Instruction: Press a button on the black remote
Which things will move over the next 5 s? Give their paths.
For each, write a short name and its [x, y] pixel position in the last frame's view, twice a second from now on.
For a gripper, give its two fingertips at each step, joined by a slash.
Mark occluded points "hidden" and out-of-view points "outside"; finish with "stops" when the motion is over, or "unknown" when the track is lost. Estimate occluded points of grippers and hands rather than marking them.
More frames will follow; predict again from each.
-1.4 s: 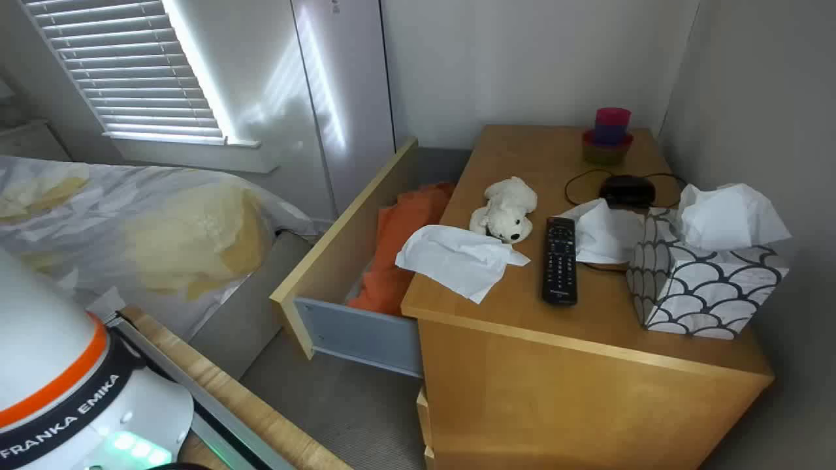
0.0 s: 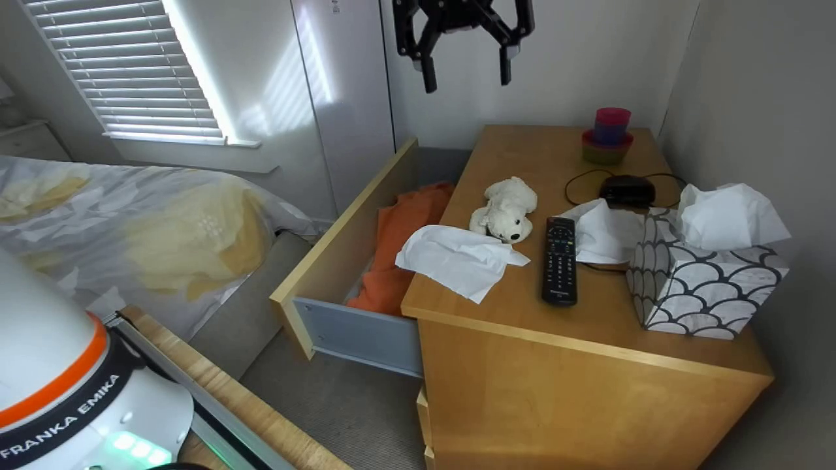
gripper: [505, 84]/[436, 92] [536, 138]/[489, 141] [543, 187]/[535, 187] [541, 203]/[540, 203] [537, 210]/[537, 210] [550, 230]/[550, 230] [559, 239]/[558, 239] [557, 242]/[557, 242] stops

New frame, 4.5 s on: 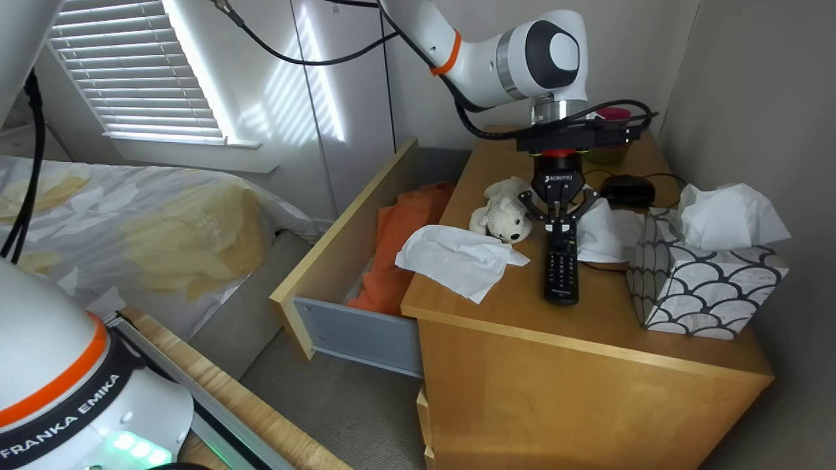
gripper: [558, 245]/[558, 245] [559, 246]/[558, 246] [559, 246]/[558, 246] [559, 246]/[558, 246] [559, 246]/[559, 246] [560, 246]/[559, 246] [560, 246]/[559, 246] [563, 247]/[563, 247] [568, 232]/[567, 232] [564, 208]/[564, 208] [565, 176]/[564, 176]

